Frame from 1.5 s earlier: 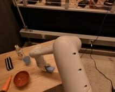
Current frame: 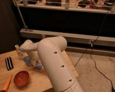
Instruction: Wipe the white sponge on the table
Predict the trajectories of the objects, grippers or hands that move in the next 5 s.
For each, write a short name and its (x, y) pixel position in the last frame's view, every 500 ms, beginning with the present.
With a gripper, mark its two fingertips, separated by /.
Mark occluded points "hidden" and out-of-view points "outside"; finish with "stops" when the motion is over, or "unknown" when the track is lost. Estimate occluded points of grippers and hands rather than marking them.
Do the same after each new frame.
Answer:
pale blue sponge: (38, 65) hidden hidden hidden hidden (61, 60) (61, 65) (56, 72) (45, 75) (38, 73) (38, 67)
robot's right gripper: (38, 63)/(38, 63) (41, 58)/(42, 58) (43, 56)/(43, 56) (47, 54)/(47, 54) (55, 54)/(55, 54) (60, 58)/(60, 58) (59, 66)/(60, 65) (50, 72)/(51, 72) (40, 75)/(40, 74) (34, 73)/(35, 72) (35, 65)/(36, 64)

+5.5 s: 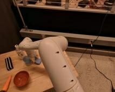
pale blue sponge: (38, 61) (40, 58) hidden hidden hidden (63, 65) (58, 71) (49, 73) (41, 72) (38, 67) (38, 63)
robot's right gripper: (35, 60)/(36, 59) (40, 56)/(41, 55) (45, 55)/(46, 54) (53, 55)/(53, 55) (58, 59)/(59, 58) (59, 67)/(60, 67) (53, 71)/(54, 70) (46, 72)/(46, 72) (37, 71)/(38, 71) (34, 67)/(35, 66) (35, 61)/(36, 61)

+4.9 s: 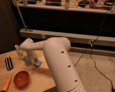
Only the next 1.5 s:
robot's right gripper: (35, 62)/(35, 61) (36, 57)/(37, 57) (39, 54)/(40, 53) (43, 53)/(44, 52)

